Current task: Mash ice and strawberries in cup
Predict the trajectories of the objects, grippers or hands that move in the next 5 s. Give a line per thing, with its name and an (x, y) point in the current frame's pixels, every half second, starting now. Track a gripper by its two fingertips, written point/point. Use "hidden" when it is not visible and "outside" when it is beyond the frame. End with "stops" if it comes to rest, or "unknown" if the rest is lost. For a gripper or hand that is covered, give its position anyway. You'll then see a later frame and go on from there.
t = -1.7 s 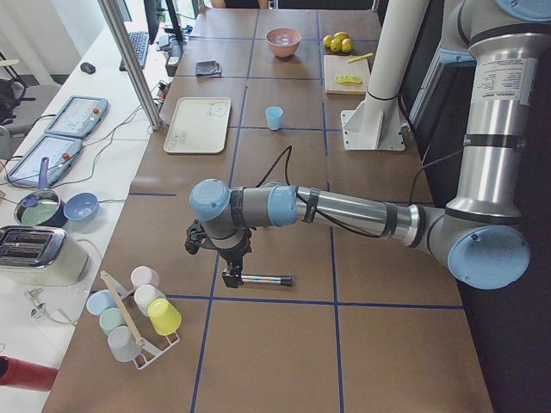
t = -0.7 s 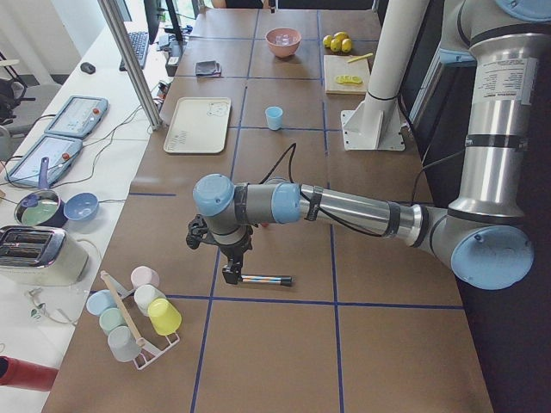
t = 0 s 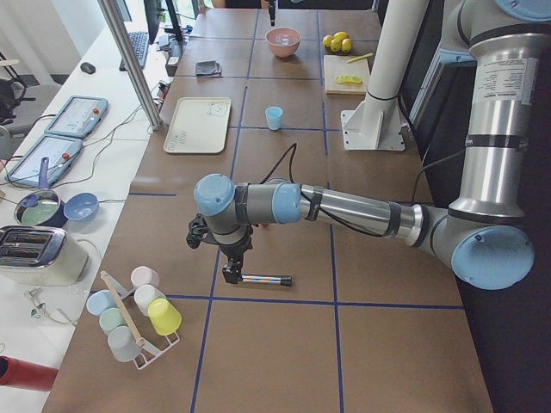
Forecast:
robot's right gripper: (271, 24)/(270, 18) (279, 33)/(277, 26) (279, 42)/(278, 34) (279, 43)/(278, 36) (279, 42)/(278, 39) (273, 38)/(273, 37) (265, 46)/(266, 45) (270, 78)/(272, 77) (275, 98)/(277, 97) (275, 105)/(277, 103) (271, 105)/(278, 101)

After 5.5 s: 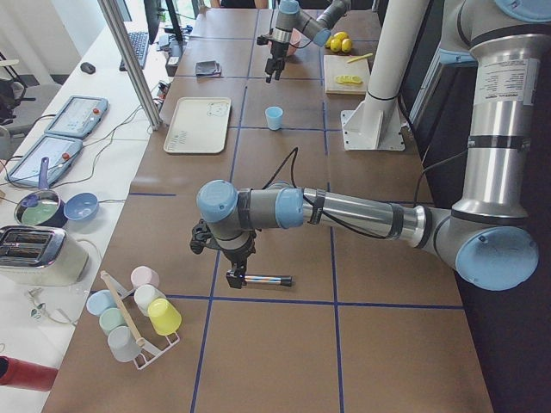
robot's left gripper: (243, 283)/(252, 254) (243, 282)/(252, 253) (243, 281)/(252, 252) (242, 279)/(252, 250) (240, 276)/(250, 247) (242, 273)/(253, 244) (244, 269)/(255, 241) stops
robot's right gripper: (268, 87)/(276, 84) (270, 56)/(277, 52) (275, 36)/(282, 32) (278, 31)/(288, 28) (277, 33)/(289, 31) (278, 40)/(289, 37) (278, 42)/(289, 39) (278, 44)/(290, 41) (280, 45)/(289, 42) stops

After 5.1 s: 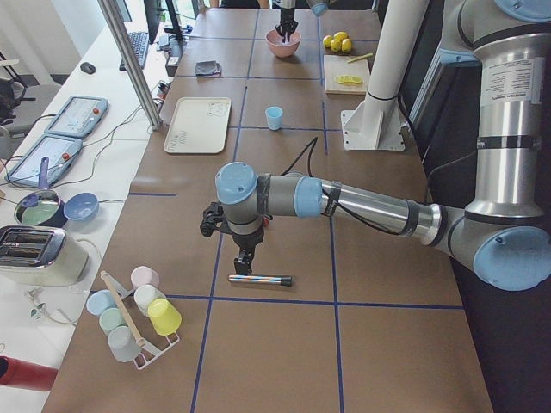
robot's right gripper: (283, 44)/(286, 43) (281, 41)/(284, 40) (275, 53)/(278, 53) (273, 86)/(276, 86) (269, 104)/(273, 104) (271, 108)/(274, 107) (270, 109)/(279, 107) (268, 82)/(277, 79) (273, 47)/(280, 43) (285, 35)/(285, 28) (288, 36)/(287, 28)

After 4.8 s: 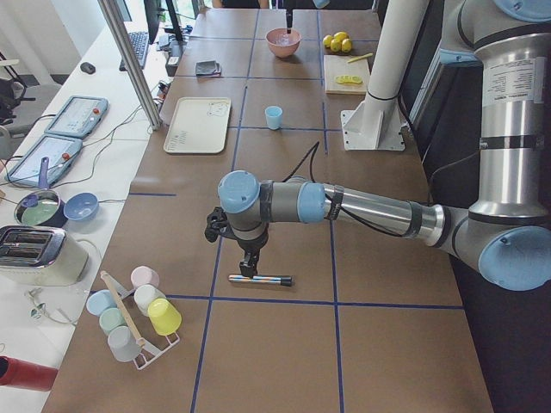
robot's right gripper: (288, 35)/(287, 27) (287, 37)/(287, 29) (287, 41)/(286, 33) (286, 42)/(285, 37) (281, 40)/(281, 38) (274, 48)/(274, 46) (277, 76)/(279, 75) (276, 101)/(277, 100) (275, 107)/(277, 106) (275, 106)/(280, 102) (269, 74)/(275, 71)

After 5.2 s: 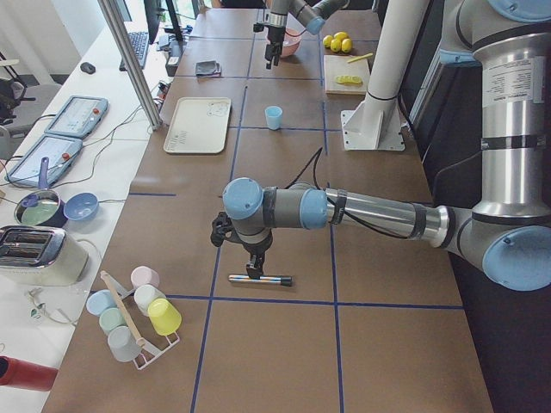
robot's left gripper: (259, 267)/(266, 239) (264, 243)/(268, 219) (266, 229)/(268, 209) (265, 231)/(267, 212) (265, 231)/(267, 213) (265, 231)/(266, 215) (263, 219)/(264, 213) (256, 162)/(257, 156) (269, 115)/(269, 109) (271, 107)/(270, 101) (271, 109)/(271, 100)
robot's right gripper: (266, 59)/(272, 56) (264, 33)/(268, 30) stops

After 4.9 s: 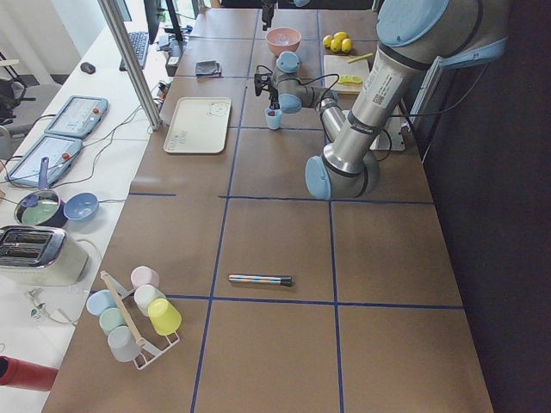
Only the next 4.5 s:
robot's left gripper: (271, 108)/(271, 101) (270, 111)/(269, 95) (259, 129)/(259, 112) (240, 189)/(245, 170) (228, 255)/(233, 235) (235, 275)/(238, 254) (238, 282)/(240, 261) (243, 284)/(244, 263) (245, 285)/(247, 265) (246, 285)/(247, 269)

